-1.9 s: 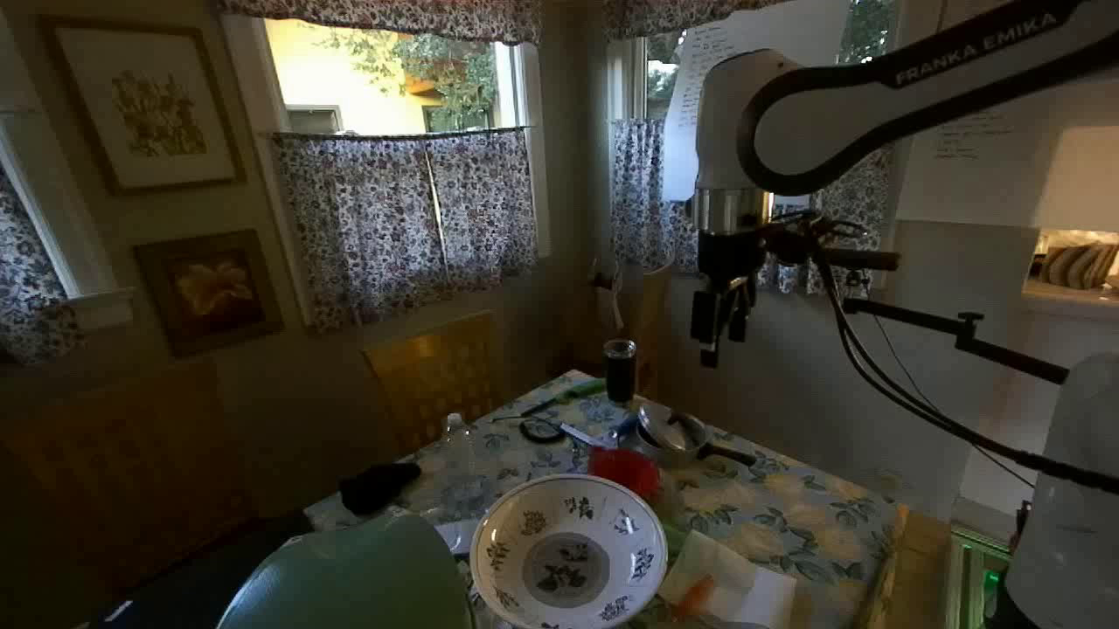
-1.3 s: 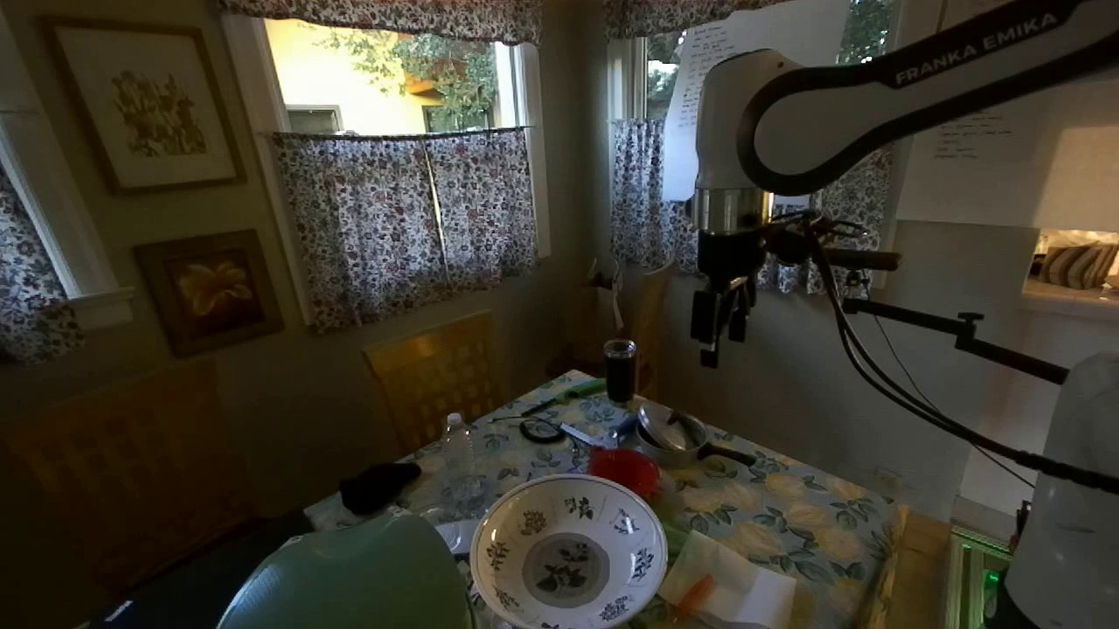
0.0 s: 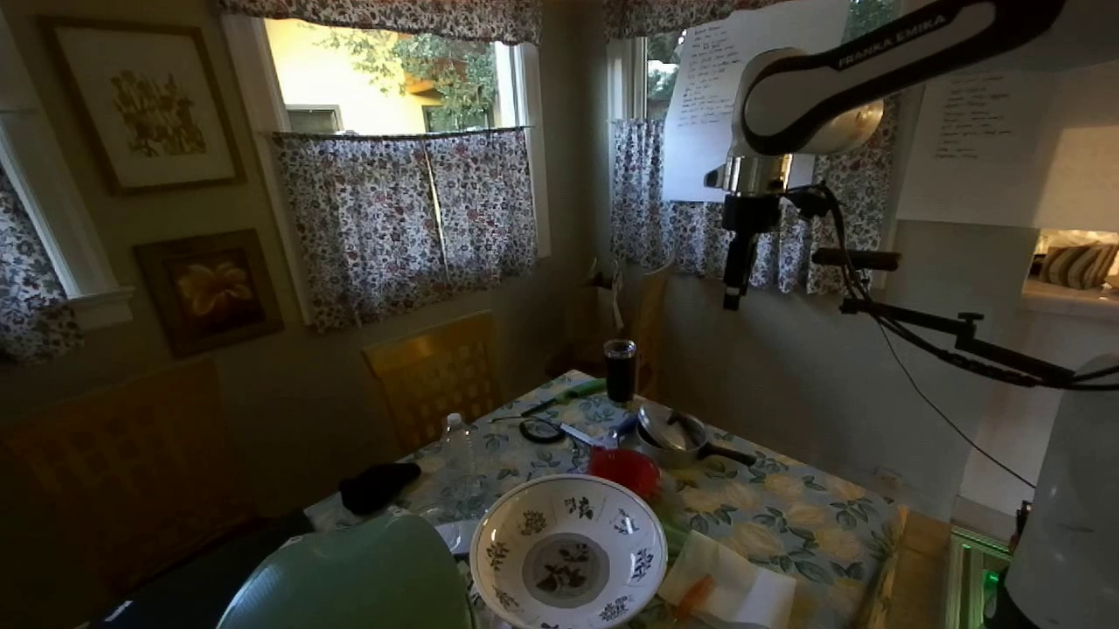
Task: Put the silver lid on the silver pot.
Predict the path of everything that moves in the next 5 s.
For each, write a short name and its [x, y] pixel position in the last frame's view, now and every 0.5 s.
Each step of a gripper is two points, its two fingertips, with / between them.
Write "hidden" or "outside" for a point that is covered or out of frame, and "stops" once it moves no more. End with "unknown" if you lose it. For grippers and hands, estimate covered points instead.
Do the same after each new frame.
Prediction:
gripper: [740, 295]/[731, 308] [731, 294]/[716, 309] [729, 292]/[713, 307] [719, 300]/[700, 316] [699, 346]/[685, 360] [708, 368]/[700, 382] [706, 365]/[698, 379] [703, 369]/[696, 383] [705, 378]/[700, 393] [686, 393]/[682, 409] [680, 398]/[677, 413]

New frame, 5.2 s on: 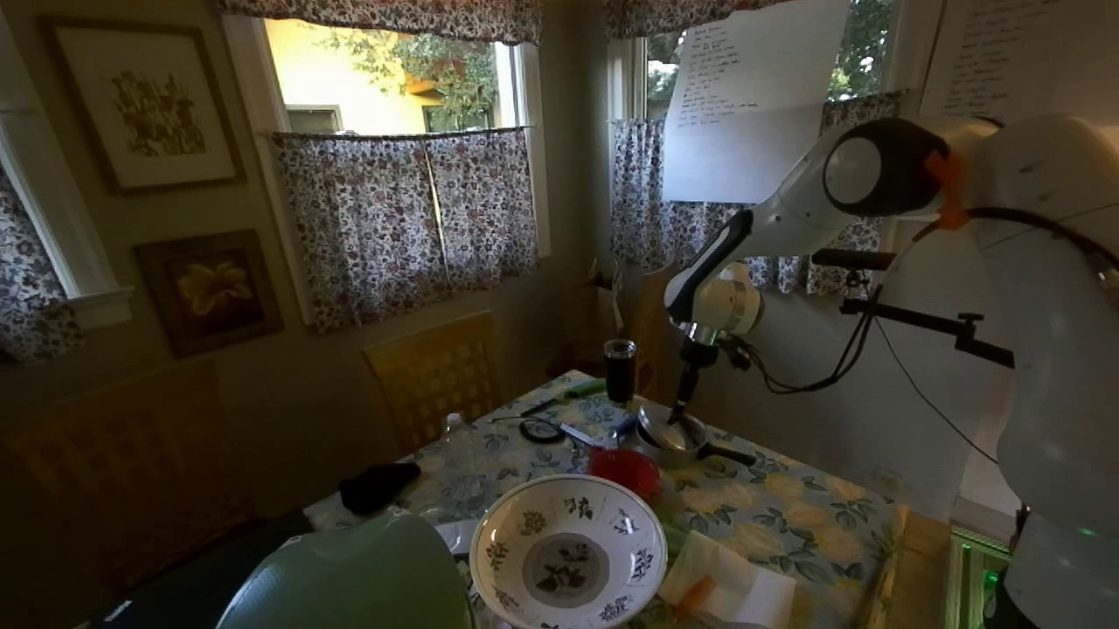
silver pot lid: [670, 428] [670, 428] [670, 428] [670, 428] [670, 428] [670, 428] [670, 428] [670, 428] [667, 424] [669, 407] [679, 399]
gripper: [683, 398]/[680, 413] [684, 406]/[681, 420] [681, 409]/[678, 423] [677, 413]/[675, 424] [672, 416]/[671, 420] [673, 415]/[671, 421] [675, 413]/[673, 421] [678, 412]/[676, 421] [675, 415]/[673, 419] [672, 394]/[671, 399] [688, 386]/[688, 391]

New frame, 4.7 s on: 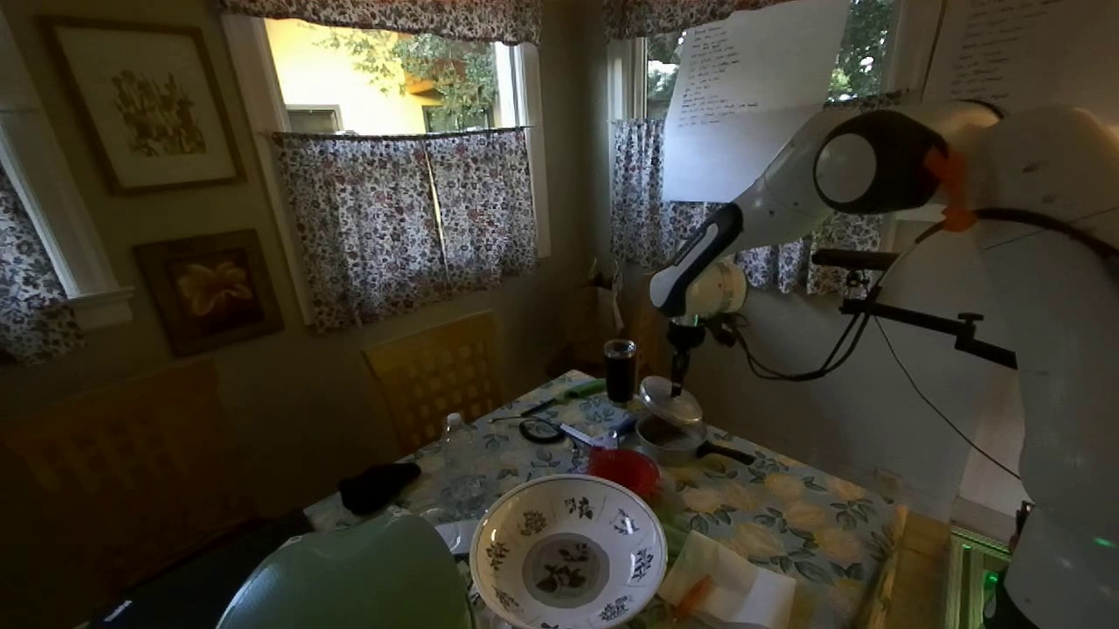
silver pot lid: [671, 400] [683, 399] [687, 404] [679, 413] [672, 418] [670, 421] stops
gripper: [679, 389]/[677, 394] [690, 384]/[691, 390] [690, 389]/[691, 395] [678, 398]/[680, 404] [673, 404]/[675, 411] [670, 407]/[673, 414] [672, 411]/[674, 417] [673, 411]/[675, 418] [669, 405]/[674, 420] [660, 380]/[662, 403] [654, 331]/[641, 352]

